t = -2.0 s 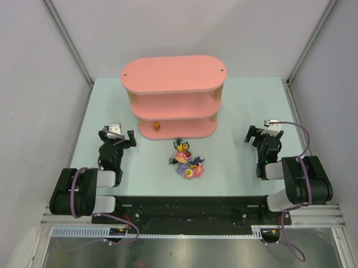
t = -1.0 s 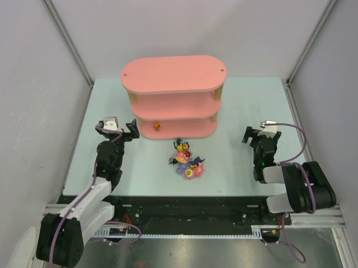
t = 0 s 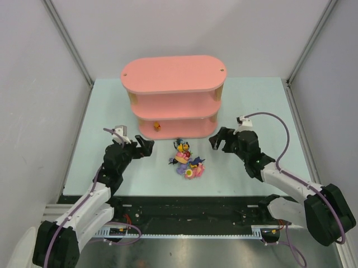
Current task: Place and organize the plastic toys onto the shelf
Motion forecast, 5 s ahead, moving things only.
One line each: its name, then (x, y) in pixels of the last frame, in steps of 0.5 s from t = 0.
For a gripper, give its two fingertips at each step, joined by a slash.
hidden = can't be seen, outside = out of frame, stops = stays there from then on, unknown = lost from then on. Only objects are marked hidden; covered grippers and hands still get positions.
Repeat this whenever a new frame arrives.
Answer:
pink strawberry cake toy: (182, 157) (182, 158) (181, 158) (180, 157) (179, 156) (179, 157) (179, 157) (185, 151) (197, 139) (205, 130) hidden
robot's right gripper: (210, 138)/(226, 139) (188, 156)/(195, 153) (182, 155)/(188, 151) (181, 154)/(188, 150) (180, 153)/(187, 150) (181, 154)/(187, 152) (181, 154)/(184, 153) (184, 150)/(188, 148) (202, 136)/(207, 137) (209, 130)/(213, 133) (201, 126)/(205, 130)

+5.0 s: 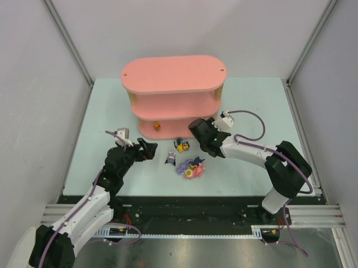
robot's right gripper: (201, 127)/(205, 131) (199, 128)/(203, 132) (197, 127)/(200, 131) (195, 126)/(199, 130) (193, 126)/(197, 130) (192, 125)/(197, 131) (192, 125)/(197, 131) (191, 125)/(196, 131) (188, 122)/(196, 130) (192, 122)/(205, 130) (205, 143)/(205, 143)

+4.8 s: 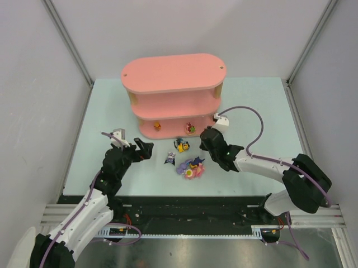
robot's left gripper: (136, 145)/(152, 143) (136, 146)/(152, 143) (135, 145)/(151, 143) (134, 145)/(150, 142) (134, 144)/(150, 142) (134, 144)/(150, 142) (134, 145)/(150, 142) (134, 144)/(150, 142) (134, 144)/(150, 141) (138, 146)/(153, 144) (144, 149)/(160, 148)
robot's right gripper: (203, 138)/(204, 138) (198, 136)/(198, 136) (195, 136)/(195, 136) (192, 134)/(192, 134) (190, 132)/(190, 132) (190, 132)/(190, 132) (190, 131)/(190, 131) (189, 132)/(189, 132) (192, 132)/(192, 132) (205, 144)/(205, 144) (202, 163)/(212, 162)

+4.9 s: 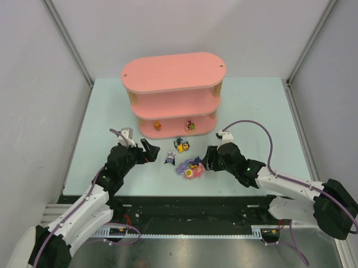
pink figurine: (199, 170) (199, 170) (199, 170) (201, 171) (205, 169) (209, 163) (216, 158) hidden hidden hidden hidden
robot's left gripper: (143, 149)/(159, 148) (148, 149)/(164, 149) (149, 148)/(164, 148) (149, 147)/(164, 148) (151, 147)/(166, 147) (160, 144)/(172, 149) (161, 144)/(174, 149) (161, 144)/(173, 149) stops
robot's right gripper: (202, 161)/(211, 160) (200, 166)/(211, 165) (199, 167)/(205, 166) (201, 166)/(202, 165) (211, 162)/(212, 162) (212, 158)/(213, 158) (220, 150)/(221, 149) (226, 151)/(227, 151) (223, 157)/(224, 156) (213, 160)/(214, 160) (212, 164)/(213, 163)

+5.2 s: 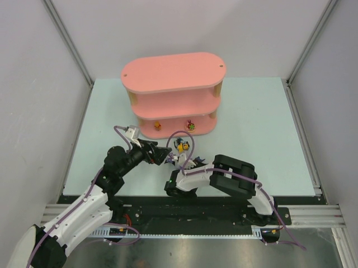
pink figurine: hidden hidden (210, 171) hidden (210, 171) (210, 171) (210, 171) (204, 173) (200, 175) (198, 177) hidden
robot's right gripper: (211, 165)/(213, 164) (205, 167)/(213, 163) (193, 175)/(203, 169) (196, 177)/(207, 169) (204, 161)/(214, 156) (213, 153)/(213, 153) (218, 163)/(218, 163) (213, 170)/(213, 170) (204, 181)/(204, 181) (197, 177)/(205, 174) (195, 179)/(204, 176)

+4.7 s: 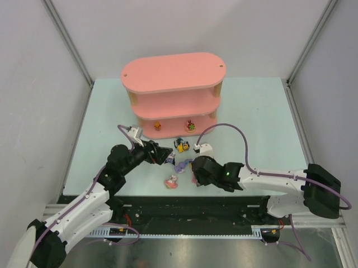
pink figurine: (196, 178) hidden hidden hidden hidden hidden hidden (201, 108) hidden hidden hidden
robot's right gripper: (196, 178)/(205, 174) (194, 181)/(203, 178) (193, 180)/(202, 177) (193, 179)/(201, 177) (194, 179)/(202, 177) (196, 179)/(203, 177) (204, 154)/(211, 153) (202, 112)/(209, 112) (197, 107)/(204, 106) (197, 105)/(204, 103) (198, 104)/(204, 103)

